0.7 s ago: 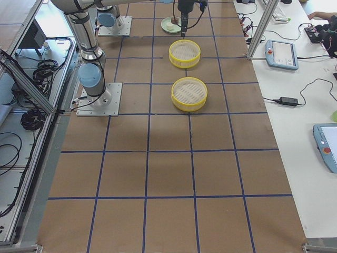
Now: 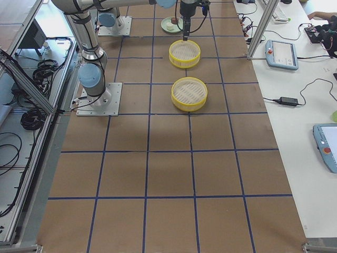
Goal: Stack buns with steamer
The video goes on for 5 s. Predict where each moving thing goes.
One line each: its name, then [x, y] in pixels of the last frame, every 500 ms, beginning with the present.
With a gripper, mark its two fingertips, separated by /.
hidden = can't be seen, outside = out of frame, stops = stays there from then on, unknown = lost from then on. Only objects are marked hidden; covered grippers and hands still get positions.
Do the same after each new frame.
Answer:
yellow steamer basket: [189, 94] [189, 94] [189, 94] [189, 94] [190, 94] [190, 84] [190, 75] [189, 71] [189, 69] [189, 63] [189, 56]
right gripper: [185, 41]/[185, 38] [188, 68]/[188, 65] [191, 96]/[191, 91] [192, 111]/[192, 107] [192, 110]/[192, 108] [192, 100]/[192, 98] [192, 90]/[192, 88] [191, 86]/[191, 84] [191, 84]/[191, 82] [192, 77]/[192, 75] [192, 69]/[192, 67]
left gripper: outside outside outside [171, 21]/[172, 19] [170, 25]/[172, 22] [174, 21]/[175, 19] [178, 17]/[179, 15] [182, 21]/[183, 19] [185, 26]/[186, 23] stops

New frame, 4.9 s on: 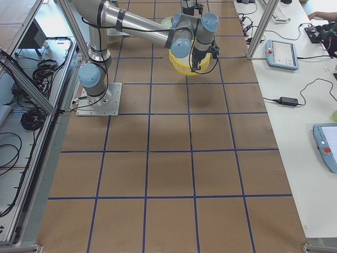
yellow steamer basket: [189, 59] [188, 50] [187, 45] stops
brown bun: hidden hidden hidden hidden hidden hidden hidden hidden hidden [182, 32] [175, 41]
right gripper: [193, 72]/[193, 70] [190, 62]/[190, 60] [188, 55]/[188, 53] [188, 56]/[188, 54] [187, 57]/[187, 55] [187, 57]/[187, 55] [189, 54]/[189, 52] [190, 51]/[190, 48] [183, 42]/[183, 40] [179, 37]/[179, 35] [178, 37]/[178, 35]
left gripper: [187, 25]/[189, 22] [183, 21]/[184, 19] [179, 19]/[180, 17] [178, 20]/[179, 17] [177, 20]/[178, 18] [177, 20]/[178, 18] [180, 20]/[181, 18] [182, 20]/[183, 18] [185, 25]/[186, 23] [182, 33]/[183, 31] [174, 42]/[176, 40]

